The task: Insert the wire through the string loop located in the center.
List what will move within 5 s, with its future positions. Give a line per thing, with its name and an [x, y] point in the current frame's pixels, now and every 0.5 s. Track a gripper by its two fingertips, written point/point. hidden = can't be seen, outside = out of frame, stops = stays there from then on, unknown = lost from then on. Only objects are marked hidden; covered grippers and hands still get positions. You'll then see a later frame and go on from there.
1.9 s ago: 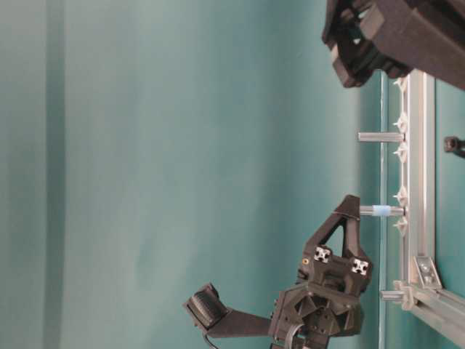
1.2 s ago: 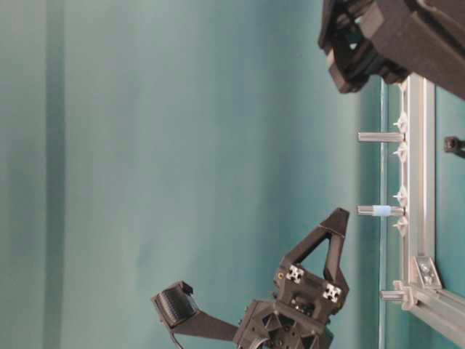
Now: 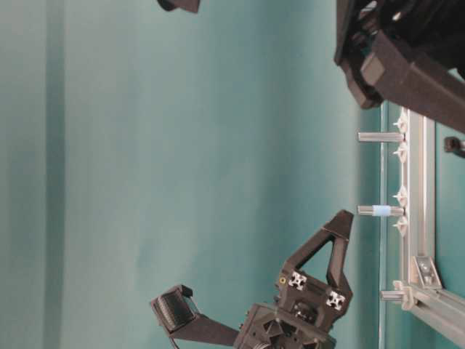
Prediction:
left gripper: [349, 212]/[347, 211] [351, 213]/[349, 212] [364, 220]/[362, 219] [371, 224]/[369, 222] [372, 224]/[370, 222] stops

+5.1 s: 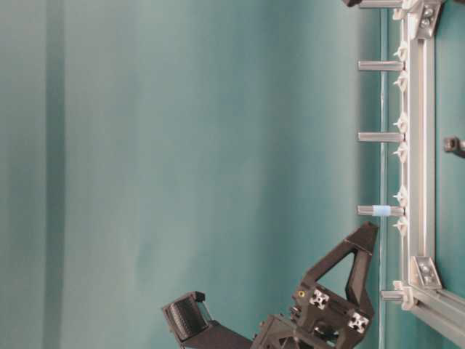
left gripper: [375, 225]/[373, 223] [375, 225]/[373, 223] [375, 225]/[373, 223] [375, 225]/[373, 223] [375, 225]/[373, 223] [375, 225]/[373, 223] [376, 224]/[374, 222] [394, 220]/[391, 217] [430, 223]/[426, 220] [462, 234]/[457, 231] [464, 224]/[464, 216]

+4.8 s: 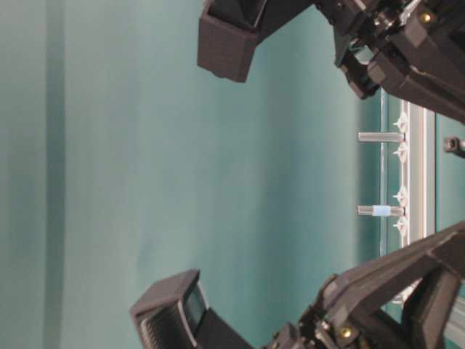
left gripper: [464, 227]/[464, 222] [464, 218]/[464, 208] [464, 203]/[464, 191] [464, 191]/[464, 182] [464, 185]/[464, 182] [464, 184]/[464, 182] [464, 184]/[464, 182] [464, 184]/[464, 182] [464, 206]/[464, 203] [464, 243]/[464, 240] [464, 299]/[464, 295]
right gripper: [464, 136]/[464, 136] [464, 137]/[464, 137] [464, 140]/[464, 140] [464, 140]/[464, 140] [464, 137]/[464, 137] [464, 136]/[464, 136] [464, 130]/[464, 135] [464, 120]/[464, 139] [464, 109]/[464, 134] stops

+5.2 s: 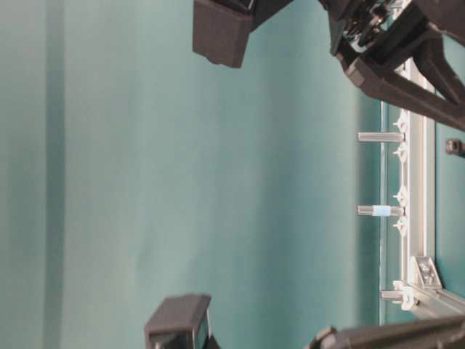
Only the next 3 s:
right gripper: [464, 105]/[464, 132] [464, 100]/[464, 127] [464, 84]/[464, 113] [464, 81]/[464, 111] [464, 78]/[464, 107] stops

